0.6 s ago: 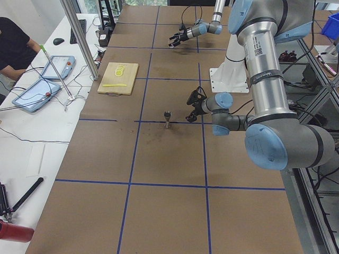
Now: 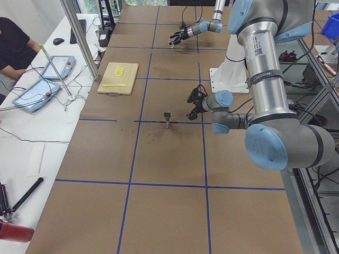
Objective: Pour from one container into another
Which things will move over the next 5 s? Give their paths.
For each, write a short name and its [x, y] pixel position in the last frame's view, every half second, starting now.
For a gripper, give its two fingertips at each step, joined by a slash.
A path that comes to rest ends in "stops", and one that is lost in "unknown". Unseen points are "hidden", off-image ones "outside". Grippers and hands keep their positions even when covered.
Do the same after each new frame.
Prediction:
robot's left gripper: [187, 116]/[194, 104] [189, 110]/[196, 98] [189, 105]/[196, 93] [184, 98]/[190, 87] [161, 89]/[170, 80] [143, 91]/[154, 84] [118, 116]/[132, 106] [107, 156]/[122, 142] [128, 187]/[139, 168] [132, 192]/[138, 173] [132, 192]/[134, 172]
robot's right gripper: [169, 45]/[170, 39] [176, 46]/[176, 41] [185, 42]/[184, 37] [192, 36]/[191, 31] [192, 29]/[191, 24] [184, 17]/[183, 13] [177, 6]/[174, 1] outside outside [168, 1]/outside [169, 2]/outside

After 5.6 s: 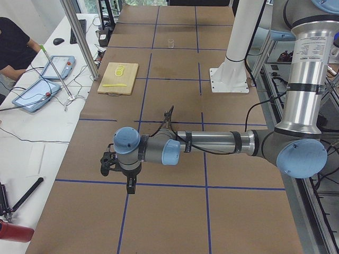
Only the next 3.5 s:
robot's left gripper: [133, 190]/[135, 170] [133, 189]/[135, 170] [133, 188]/[135, 169] [133, 184]/[136, 165] [134, 180]/[137, 162] stops

